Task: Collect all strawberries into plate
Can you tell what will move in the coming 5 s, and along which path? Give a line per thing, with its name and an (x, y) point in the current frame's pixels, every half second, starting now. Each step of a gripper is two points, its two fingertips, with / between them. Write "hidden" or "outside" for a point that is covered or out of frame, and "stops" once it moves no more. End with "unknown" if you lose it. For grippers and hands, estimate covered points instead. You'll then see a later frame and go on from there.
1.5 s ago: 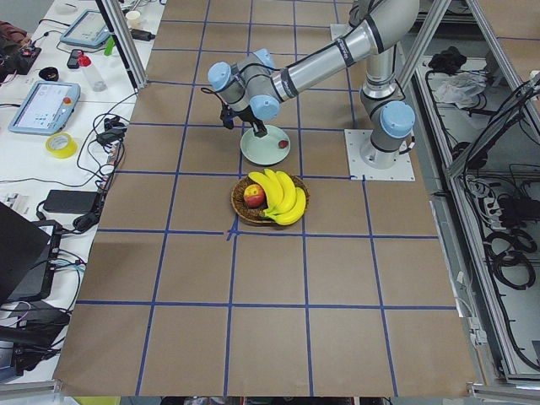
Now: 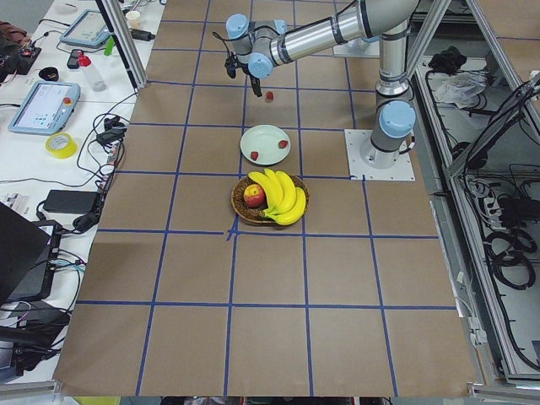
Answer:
red strawberry: (269, 96) (269, 96) (269, 96) (269, 96) (269, 95) (269, 95) (257, 96) (246, 107) (252, 129) (271, 136) (279, 138)
robot's left gripper: (260, 96)/(257, 80) (263, 96)/(264, 80) (265, 100)/(269, 84) (267, 102)/(271, 89) (268, 102)/(271, 91) (269, 99)/(270, 93) (260, 94)/(262, 88) (245, 113)/(246, 107) (252, 134)/(252, 128) (254, 137)/(255, 125) (239, 116)/(241, 99)

